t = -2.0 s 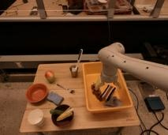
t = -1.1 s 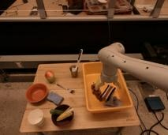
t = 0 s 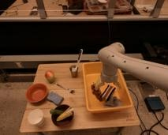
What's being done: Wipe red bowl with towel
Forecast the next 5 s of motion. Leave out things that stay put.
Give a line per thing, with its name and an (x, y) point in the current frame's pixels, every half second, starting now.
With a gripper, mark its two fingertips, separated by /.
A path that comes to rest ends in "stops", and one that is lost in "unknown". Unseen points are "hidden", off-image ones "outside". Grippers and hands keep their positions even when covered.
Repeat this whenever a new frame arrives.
grey towel: (113, 102) (113, 102) (113, 102) (113, 102) (113, 102) (113, 102) (113, 102) (110, 103) (109, 100) (106, 93) (94, 86)
robot's right gripper: (117, 88)/(97, 90) (117, 90)/(97, 91) (115, 92)/(96, 93) (115, 96)/(97, 97) (115, 99)/(97, 100) (113, 101)/(95, 103) (110, 103)/(97, 104) (105, 103)/(102, 103) (105, 96)/(104, 96) (105, 87)/(104, 87) (96, 80)/(94, 81)

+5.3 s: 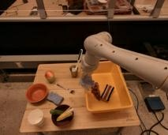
grey towel: (87, 82) (81, 79) (72, 74) (62, 70) (46, 68) (41, 69) (35, 78) (30, 88) (29, 93) (30, 97) (36, 99)
robot's right gripper: (84, 77)/(83, 77) (83, 77)/(82, 77) (80, 73)/(79, 74) (60, 65)/(59, 65) (40, 63)/(38, 64) (40, 63)/(39, 64) (33, 73)/(32, 73) (27, 82)/(26, 82) (24, 89)/(23, 90) (25, 94)/(24, 94) (32, 95)/(31, 96)

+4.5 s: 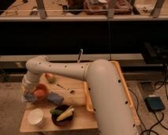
grey towel: (30, 97) (36, 99) (41, 92) (39, 90) (36, 90) (31, 93) (34, 96) (40, 94) (40, 91) (35, 92) (34, 96)
robot's right gripper: (25, 94)/(24, 94) (32, 95)/(31, 96) (38, 88)/(37, 88) (38, 86)/(37, 86) (29, 83)/(28, 83) (26, 88)/(25, 89) (30, 93)/(29, 94) (41, 90)/(40, 90) (39, 85)/(38, 85) (31, 86)/(29, 87) (28, 94)/(27, 94)

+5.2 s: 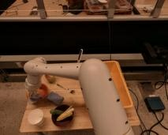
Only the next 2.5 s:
grey towel: (35, 98) (44, 95) (43, 90) (37, 90) (40, 92) (46, 94)
red bowl: (37, 94) (38, 94) (40, 92) stops
robot's right gripper: (30, 96)/(29, 97) (41, 94)/(39, 94) (42, 86)/(41, 86) (32, 87)/(31, 87) (31, 94)/(30, 95) (42, 96)/(41, 96)

